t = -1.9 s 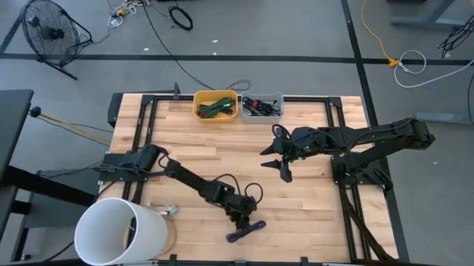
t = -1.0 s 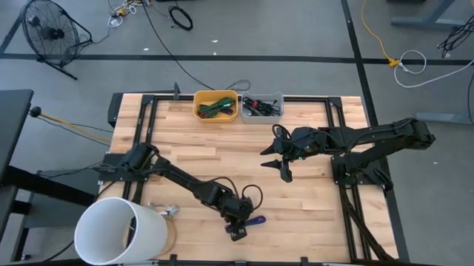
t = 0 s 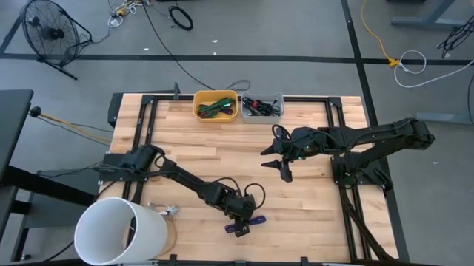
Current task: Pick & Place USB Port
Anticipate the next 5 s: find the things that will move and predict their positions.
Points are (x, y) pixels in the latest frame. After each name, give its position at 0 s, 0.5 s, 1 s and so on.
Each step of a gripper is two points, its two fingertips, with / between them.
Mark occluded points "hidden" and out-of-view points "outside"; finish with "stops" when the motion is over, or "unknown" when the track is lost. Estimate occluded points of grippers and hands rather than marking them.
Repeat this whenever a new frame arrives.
purple coiled USB cable: (245, 224) (247, 227) (244, 232) (239, 224) (228, 191) (217, 158) (210, 131) (210, 114) (211, 101) (213, 103) (214, 106)
robot's left gripper: (246, 216)/(248, 225) (249, 226)/(250, 232) (245, 232)/(245, 239) (245, 233)/(245, 233) (239, 212)/(239, 212) (225, 169)/(225, 169) (210, 130)/(210, 130) (212, 102)/(212, 102) (215, 99)/(215, 99) (215, 103)/(215, 103) (215, 101)/(216, 104)

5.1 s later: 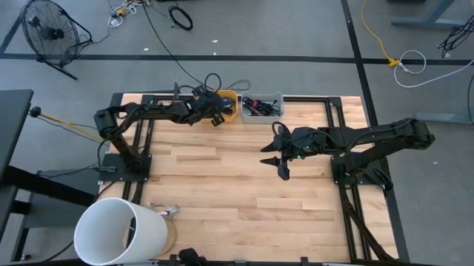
robot's left gripper: (216, 100)/(218, 102) (225, 111)/(226, 114) (210, 135)/(210, 137) (198, 144)/(198, 146) (193, 149)/(193, 151) (196, 161)/(195, 163) (193, 155)/(192, 156) (186, 154)/(186, 155) stops
robot's right gripper: (260, 161)/(261, 151) (271, 143)/(274, 133) (292, 140)/(295, 131) (303, 146)/(304, 137) (300, 145)/(302, 137) (296, 162)/(296, 153) (295, 165)/(294, 156) (295, 165)/(294, 156) (294, 164)/(293, 155) (295, 154)/(296, 144) (303, 166)/(301, 156)

